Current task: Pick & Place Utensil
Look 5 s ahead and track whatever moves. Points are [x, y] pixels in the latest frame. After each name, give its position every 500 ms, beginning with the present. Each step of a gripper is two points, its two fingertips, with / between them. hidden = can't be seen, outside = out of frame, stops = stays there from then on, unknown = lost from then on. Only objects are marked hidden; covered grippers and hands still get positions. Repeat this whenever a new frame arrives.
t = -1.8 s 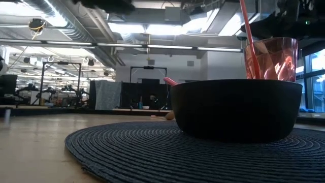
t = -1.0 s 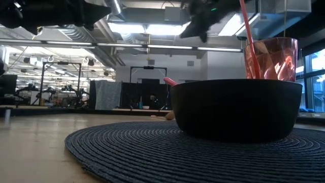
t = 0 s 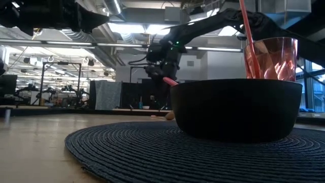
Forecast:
wooden spoon: [166, 116] [166, 116] [166, 116] [164, 117] [159, 117] [158, 117] [158, 117] [158, 118] [158, 112] [159, 83] [160, 54]
robot's left gripper: [109, 19]/[109, 19] [109, 20]/[109, 20] [108, 18]/[108, 18] [108, 18]/[108, 18] [108, 20]/[108, 20] [108, 21]/[108, 20] [108, 22]/[108, 22] [108, 22]/[108, 22] [108, 22]/[108, 22] [108, 23]/[108, 23] [95, 11]/[95, 11]
robot's right gripper: [156, 97]/[160, 99] [156, 106]/[161, 107] [158, 116]/[163, 117] [161, 117]/[161, 117] [154, 112]/[154, 112] [155, 112]/[155, 112] [160, 113]/[164, 114] [163, 118]/[165, 118] [162, 115]/[162, 115] [158, 89]/[158, 89] [149, 47]/[149, 47]

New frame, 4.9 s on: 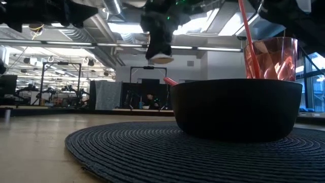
wooden spoon: [160, 59] [158, 34] [156, 9] hidden hidden hidden [233, 3] [228, 32] [226, 45] [229, 53] [228, 59]
robot's left gripper: [99, 12]/[99, 12] [88, 11]/[88, 11] [88, 13]/[88, 13] [88, 13]/[88, 13] [88, 13]/[88, 13] [88, 16]/[88, 16] [88, 17]/[88, 17] [88, 23]/[87, 23] [87, 21]/[87, 21] [92, 23]/[92, 23] [95, 27]/[95, 27]
robot's right gripper: [148, 55]/[148, 55] [144, 4]/[144, 4] outside outside outside outside outside outside/[213, 0] [210, 30]/[208, 30] [217, 45]/[216, 46] [218, 53]/[217, 53]

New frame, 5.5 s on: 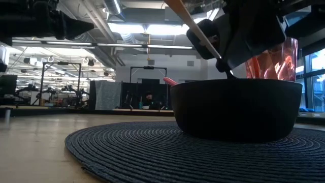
wooden spoon: [224, 63] [217, 70] [211, 74] [205, 78] [203, 86] [204, 92] stops
robot's right gripper: [216, 60]/[214, 61] [211, 70]/[210, 70] [211, 93]/[210, 93] [211, 93]/[210, 93] [212, 93]/[208, 93] [206, 80]/[201, 80] outside outside outside [264, 23]/[263, 23] [259, 34]/[259, 34]

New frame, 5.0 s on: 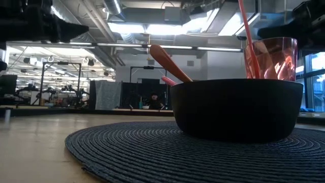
robot's left gripper: [89, 29]/[89, 29] [91, 38]/[91, 38] stops
robot's right gripper: [259, 34]/[259, 34] [259, 38]/[259, 38] [259, 40]/[258, 40] stops

